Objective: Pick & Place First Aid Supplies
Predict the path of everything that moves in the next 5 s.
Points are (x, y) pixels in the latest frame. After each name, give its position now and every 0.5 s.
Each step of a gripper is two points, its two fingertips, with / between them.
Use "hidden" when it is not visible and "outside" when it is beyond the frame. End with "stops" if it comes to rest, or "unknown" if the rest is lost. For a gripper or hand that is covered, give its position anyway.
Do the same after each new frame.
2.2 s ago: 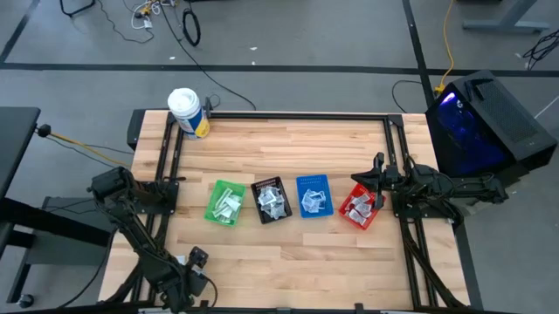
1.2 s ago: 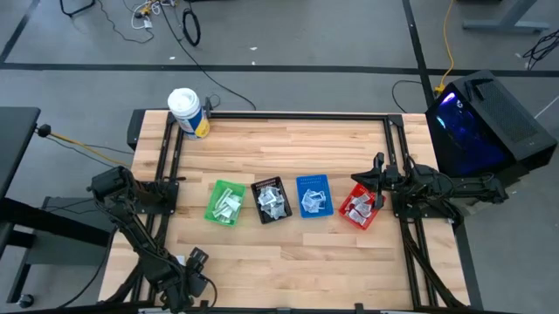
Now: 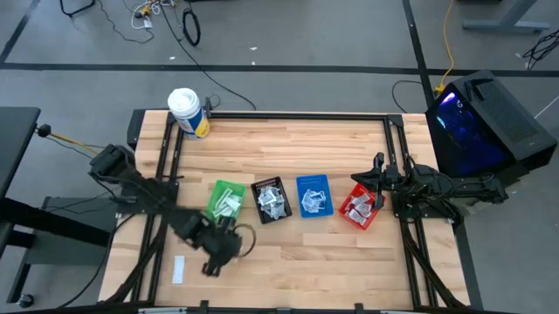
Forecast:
small white square packet: hidden hidden (268, 180) (270, 184) (271, 190) stops
robot's left gripper: (233, 248)/(228, 261) (260, 209)/(260, 222) (266, 180)/(269, 191) (268, 181)/(271, 191) (268, 188)/(271, 198) (270, 190)/(274, 206) (259, 210)/(257, 225) (230, 227)/(221, 243) (211, 244)/(193, 256) (194, 264)/(173, 269) (190, 267)/(169, 268)

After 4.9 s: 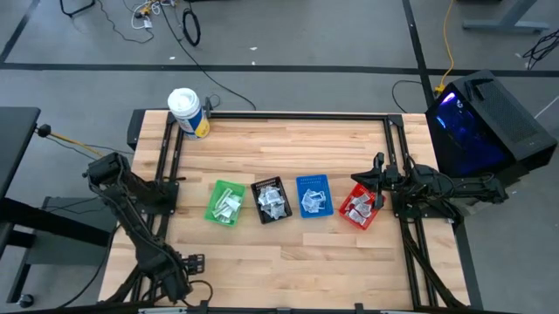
robot's left gripper: (187, 269)/(167, 270) (207, 260)/(189, 273) (206, 246)/(211, 265) (184, 260)/(195, 276) (167, 265)/(182, 277) (169, 258)/(183, 270) (174, 257)/(187, 269) (178, 261)/(186, 268) (184, 259)/(191, 264) (196, 238)/(203, 245) (213, 213)/(218, 221)

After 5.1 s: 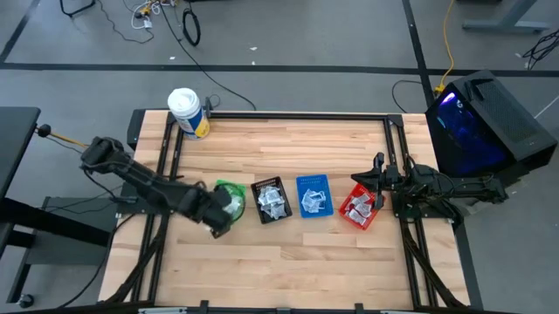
long white wrapped bandage: (211, 222) (221, 204) (224, 203) (227, 203) hidden hidden hidden (231, 199) stops
robot's left gripper: (215, 207)/(220, 216) (221, 186)/(226, 194) (226, 184)/(232, 197) (240, 185)/(246, 199) (248, 199)/(250, 203) (245, 204)/(245, 204) (236, 206)/(236, 207) (232, 204)/(232, 204) (229, 201)/(229, 201) (223, 209)/(223, 209) (222, 206)/(222, 206)

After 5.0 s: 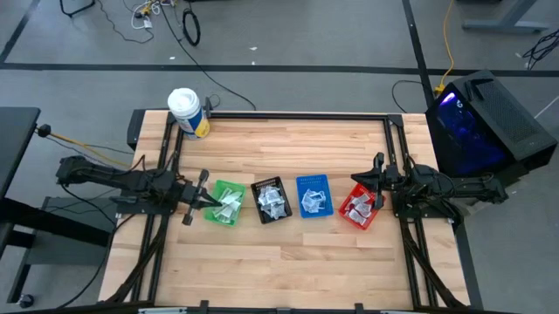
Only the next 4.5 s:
robot's left gripper: (222, 206)/(222, 206) (222, 191)/(222, 192) (220, 186)/(220, 186) stops

